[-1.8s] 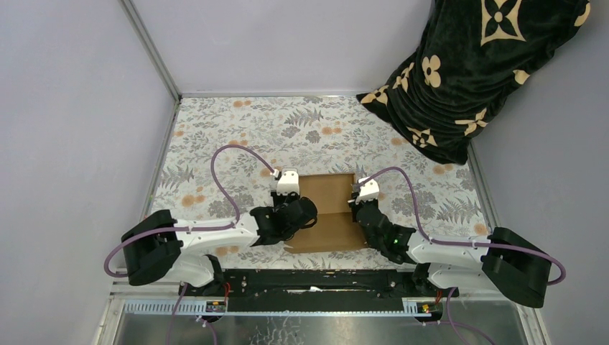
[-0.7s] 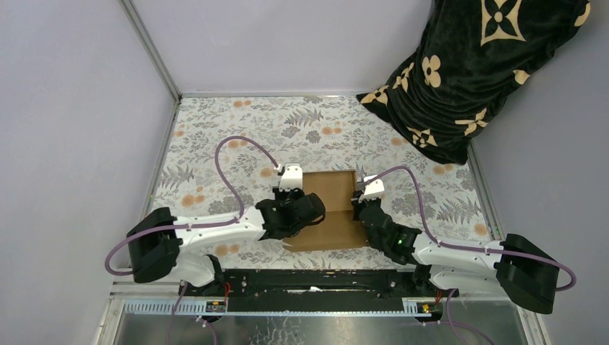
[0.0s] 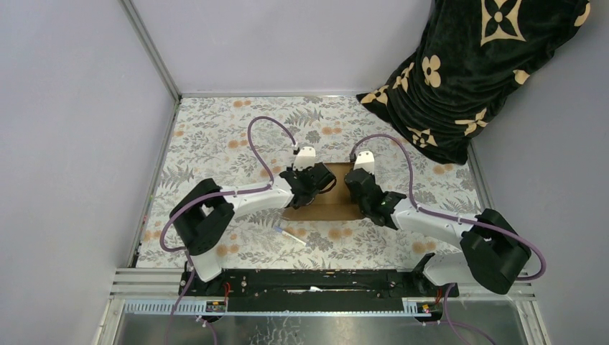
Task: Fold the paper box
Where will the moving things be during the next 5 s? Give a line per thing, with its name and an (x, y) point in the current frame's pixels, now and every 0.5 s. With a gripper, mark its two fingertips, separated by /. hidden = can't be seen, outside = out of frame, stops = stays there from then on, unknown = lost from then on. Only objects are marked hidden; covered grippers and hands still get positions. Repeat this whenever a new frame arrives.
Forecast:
robot's left gripper: (295, 184)/(295, 184) (293, 186)/(293, 186) (295, 188)/(295, 188) (294, 189)/(298, 189) (290, 181)/(301, 181) (282, 168)/(296, 168) (266, 156)/(272, 154) (276, 195)/(284, 194) (288, 227)/(294, 227) (295, 232)/(303, 231) (295, 210)/(303, 208)
robot's right gripper: (357, 184)/(358, 184) (354, 187)/(355, 187) (354, 189)/(356, 189) (353, 192)/(354, 192) (349, 194)/(353, 194) (347, 185)/(355, 184) (350, 154)/(363, 153) (340, 165)/(352, 164) (337, 168)/(348, 167) (337, 173)/(346, 172) (345, 193)/(354, 192)

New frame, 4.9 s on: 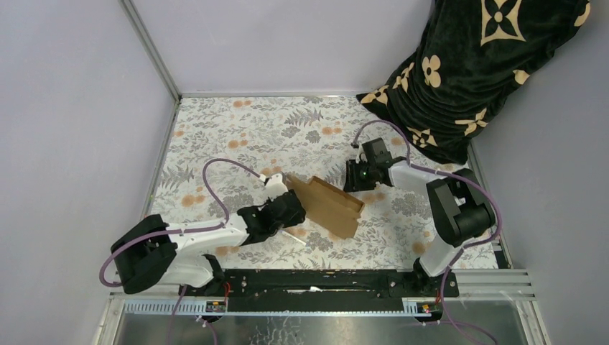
brown cardboard box: (326, 205) (321, 199) (317, 190) (316, 188) (318, 186) (321, 184) (320, 178) (317, 172) stops
robot's left gripper: (296, 212)/(304, 210) (294, 195)/(302, 193) (300, 167)/(307, 165) (273, 157)/(282, 154) (262, 170)/(271, 166) (261, 171)/(270, 167) (261, 171)/(270, 167) (261, 172)/(270, 168) (250, 168)/(272, 158) (242, 177)/(264, 168) (240, 182)/(263, 173)
robot's right gripper: (344, 190)/(353, 190) (343, 209)/(352, 208) (339, 217)/(348, 215) (342, 201)/(353, 197) (342, 181)/(351, 176) (348, 179)/(353, 177) (349, 179)/(355, 178) (346, 179)/(355, 180) (336, 166)/(361, 163) (306, 221)/(324, 204) (291, 232)/(300, 219)

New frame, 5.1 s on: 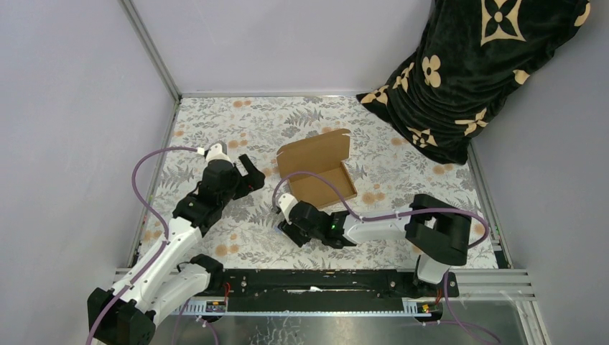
white marker with blue cap: (290, 235) (290, 235) (291, 222) (312, 186) (316, 185) (318, 195) (318, 195) (318, 195) (320, 193) (324, 187) (324, 187)
robot's left gripper: (240, 183)/(263, 174) (240, 185)/(262, 176) (239, 186)/(261, 176) (239, 186)/(262, 177) (242, 187)/(264, 177) (242, 186)/(264, 177) (243, 188)/(265, 179) (265, 201)/(277, 197) (276, 194)/(287, 190) (287, 179)/(298, 174) (275, 173)/(293, 166)
robot's right gripper: (290, 235)/(298, 223) (285, 237)/(288, 233) (288, 225)/(290, 222) (311, 180)/(313, 178) (313, 187)/(314, 184) (309, 197)/(319, 175) (328, 156)/(352, 142) (355, 178)/(368, 176) (348, 182)/(358, 179) (350, 179)/(358, 177) (343, 167)/(369, 164)

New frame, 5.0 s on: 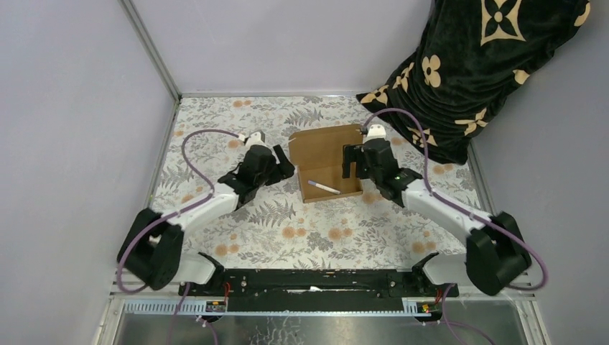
robot's left gripper: (274, 172)/(292, 165) (262, 155)/(285, 148) (260, 141)/(284, 141) (263, 129)/(286, 135) (269, 132)/(290, 138) (274, 137)/(293, 143) (281, 141)/(292, 145) (285, 142)/(292, 144) (287, 141)/(290, 142) (289, 141)/(290, 141) (292, 141)/(292, 141)
robot's right gripper: (344, 165)/(370, 162) (348, 144)/(374, 138) (369, 139)/(390, 133) (357, 131)/(370, 124) (358, 133)/(365, 129) (357, 135)/(363, 132) (357, 133)/(361, 131) (355, 134)/(358, 132) (356, 134)/(358, 132) (353, 134)/(355, 133) (353, 133)/(353, 133)

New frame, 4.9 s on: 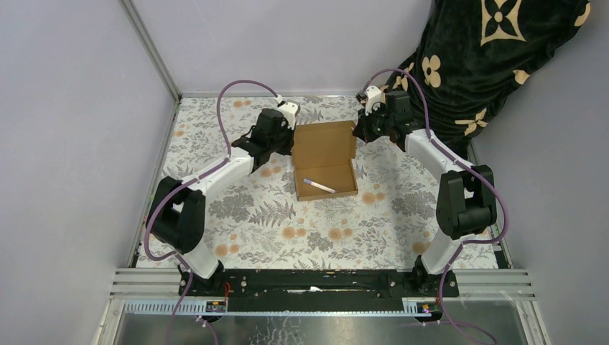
brown cardboard box: (324, 160) (324, 160) (324, 163) (324, 167) (324, 170) (324, 174) (324, 177) (324, 179) stops
robot's left gripper: (292, 141)/(292, 142) (292, 141)/(292, 141) (294, 144)/(294, 144) (294, 151)/(294, 151) (295, 156)/(295, 156) (294, 162)/(294, 162) (294, 165)/(294, 165) (294, 169)/(294, 169) (294, 173)/(294, 173) (293, 181)/(293, 181) (294, 187)/(294, 187)
robot's right gripper: (353, 133)/(353, 133) (353, 134)/(353, 134) (352, 137)/(352, 137) (353, 143)/(353, 143) (352, 146)/(352, 146) (351, 151)/(351, 151) (351, 156)/(351, 156) (351, 160)/(351, 160) (350, 165)/(350, 165) (349, 176)/(349, 176) (350, 186)/(350, 186)

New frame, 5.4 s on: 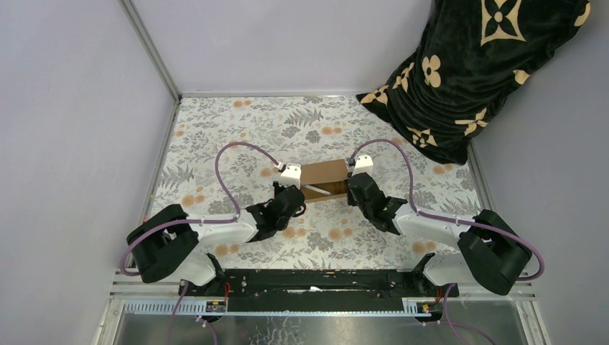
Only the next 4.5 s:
robot's left gripper: (295, 189)/(295, 189) (299, 197)/(302, 198) (301, 203)/(307, 204) (311, 215)/(317, 216) (306, 184)/(319, 185) (303, 175)/(315, 176) (308, 178)/(320, 180) stops
robot's right gripper: (350, 187)/(350, 187) (348, 189)/(348, 189) (347, 191)/(347, 191) (347, 192)/(347, 192) (347, 192)/(347, 192) (347, 192)/(347, 192) (342, 198)/(351, 196) (342, 200)/(355, 196) (338, 193)/(344, 191) (336, 188)/(341, 188)

